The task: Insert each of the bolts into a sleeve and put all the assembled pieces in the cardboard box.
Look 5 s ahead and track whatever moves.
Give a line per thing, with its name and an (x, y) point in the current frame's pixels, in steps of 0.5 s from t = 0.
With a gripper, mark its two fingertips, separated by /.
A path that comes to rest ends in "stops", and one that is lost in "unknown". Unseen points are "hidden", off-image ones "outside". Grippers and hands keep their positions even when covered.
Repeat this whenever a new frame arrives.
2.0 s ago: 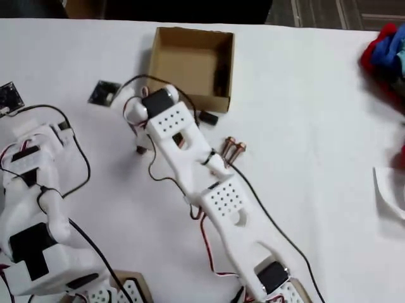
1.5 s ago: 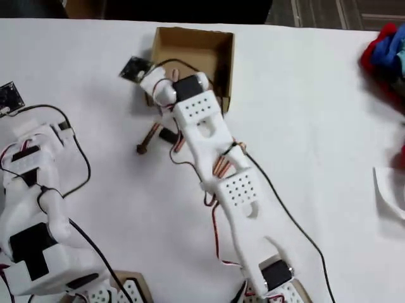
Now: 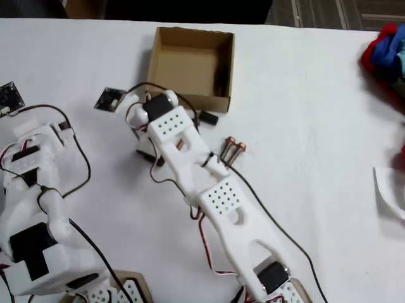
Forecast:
left gripper: (46, 137)/(65, 126) (46, 137)/(65, 126) (46, 137)/(65, 126) (46, 137)/(65, 126) (46, 137)/(65, 126) (46, 137)/(65, 126) (46, 137)/(65, 126) (46, 137)/(65, 126) (48, 137)/(68, 126) (58, 138)/(81, 129) (69, 138)/(94, 132)
right gripper: (158, 146)/(175, 135) (161, 146)/(177, 134) (167, 139)/(184, 129) (169, 138)/(186, 128) (171, 137)/(186, 127) (172, 136)/(185, 128) (172, 136)/(183, 130) (172, 136)/(181, 131) (174, 130)/(183, 125) (184, 106)/(194, 102) (194, 82)/(205, 78)

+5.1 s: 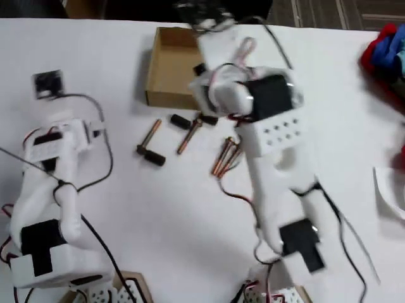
copper bolt: (148, 137) (148, 137) (148, 137) (138, 137) (121, 155) (124, 178) (130, 184) (131, 174) (132, 167) (131, 167) (128, 170)
black sleeve: (201, 71) (249, 103) (256, 113) (256, 116) (256, 116) (256, 116) (256, 116) (254, 117) (249, 126) (243, 139) (240, 139)
left gripper: (71, 138)/(97, 133) (119, 136)/(145, 135) (131, 143)/(153, 144) (127, 145)/(134, 149) (104, 156)/(109, 162) (103, 174)/(108, 180) (109, 180)/(114, 186) (109, 169)/(124, 176) (108, 165)/(134, 167) (107, 172)/(131, 165) (111, 171)/(129, 167)
right gripper: (196, 78)/(208, 73) (244, 110)/(255, 107) (251, 119)/(262, 116) (251, 121)/(263, 118) (251, 121)/(263, 118) (251, 121)/(263, 118) (251, 121)/(263, 118) (249, 122)/(261, 119) (244, 132)/(255, 128) (237, 143)/(248, 140) (235, 143)/(245, 140)

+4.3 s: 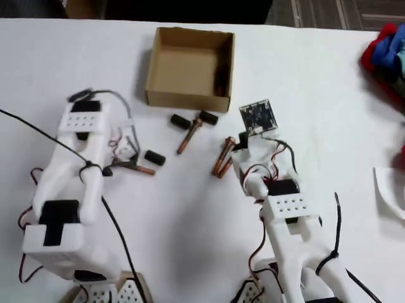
copper bolt: (132, 167) (129, 169) (126, 171) (123, 173) (123, 172) (123, 171) (123, 170) (124, 155) (127, 135) (124, 122) (134, 93)
black sleeve: (244, 139) (241, 139) (238, 139) (235, 139) (235, 139) (235, 139) (235, 139) (235, 139) (233, 139) (228, 125) (229, 105)
left gripper: (106, 173)/(132, 164) (109, 171)/(130, 166) (113, 170)/(127, 168) (117, 169)/(125, 170) (115, 166)/(131, 166) (114, 164)/(137, 164) (115, 163)/(135, 163) (119, 149)/(127, 149) (122, 127)/(130, 127) (119, 116)/(129, 115) (129, 90)/(141, 89)
right gripper: (239, 143)/(249, 140) (236, 143)/(247, 140) (233, 143)/(244, 140) (230, 143)/(241, 140) (230, 143)/(241, 140) (230, 143)/(241, 140) (230, 143)/(241, 140) (230, 144)/(241, 141) (227, 144)/(238, 141) (222, 130)/(234, 127) (223, 108)/(235, 106)

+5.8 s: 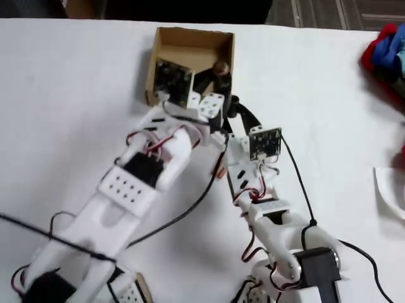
copper bolt: (220, 74) (229, 67) (227, 76) (229, 68) (235, 71) (236, 81) (234, 87) (232, 93) (232, 104) (232, 112) (230, 113)
left gripper: (214, 71)/(227, 72) (223, 63)/(236, 65) (221, 73)/(233, 75) (223, 64)/(236, 66) (230, 67)/(242, 70) (230, 77)/(242, 80) (228, 84)/(240, 86) (227, 88)/(239, 91) (227, 94)/(247, 100) (207, 89)/(239, 95) (155, 66)/(196, 68)

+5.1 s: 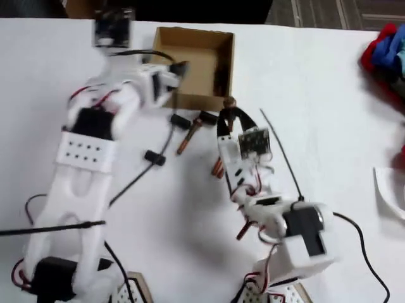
copper bolt: (230, 114) (242, 83) (227, 73) (220, 74) (213, 75) (209, 76) hidden (212, 81) stops
black sleeve: (230, 110) (242, 78) (226, 63) (219, 65) (213, 67) (209, 68) hidden (212, 75) stops
left gripper: (144, 62)/(187, 62) (111, 105)/(147, 98) (120, 121)/(152, 117) (121, 124)/(152, 120) (122, 127)/(153, 124) (123, 129)/(153, 126) (123, 129)/(153, 126) (123, 129)/(153, 126) (101, 130)/(129, 123) (79, 131)/(105, 119) (62, 131)/(86, 117)
right gripper: (224, 110)/(236, 109) (235, 85)/(248, 83) (221, 67)/(233, 65) (215, 69)/(226, 67) (209, 71)/(220, 69) (205, 73)/(216, 71) (206, 76)/(220, 73) (208, 71)/(224, 68) (188, 99)/(205, 93) (168, 128)/(185, 118) (151, 152)/(168, 140)

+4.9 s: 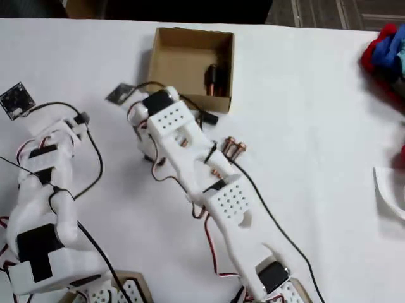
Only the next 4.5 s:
copper bolt: (189, 136) (189, 136) (189, 136) (189, 136) (189, 136) (189, 136) (189, 136) (189, 136) (189, 136) (186, 124)
left gripper: (62, 131)/(86, 117) (62, 131)/(86, 117) (62, 131)/(86, 117) (72, 131)/(97, 118) (122, 127)/(153, 127) (167, 132)/(192, 142) (182, 131)/(205, 141) (184, 135)/(205, 146) (185, 135)/(194, 141) (182, 122)/(190, 127)
right gripper: (151, 150)/(170, 138) (149, 159)/(163, 149) (150, 158)/(159, 152) (162, 148)/(171, 142) (214, 106)/(225, 103) (252, 131)/(263, 129) (258, 143)/(269, 142) stops

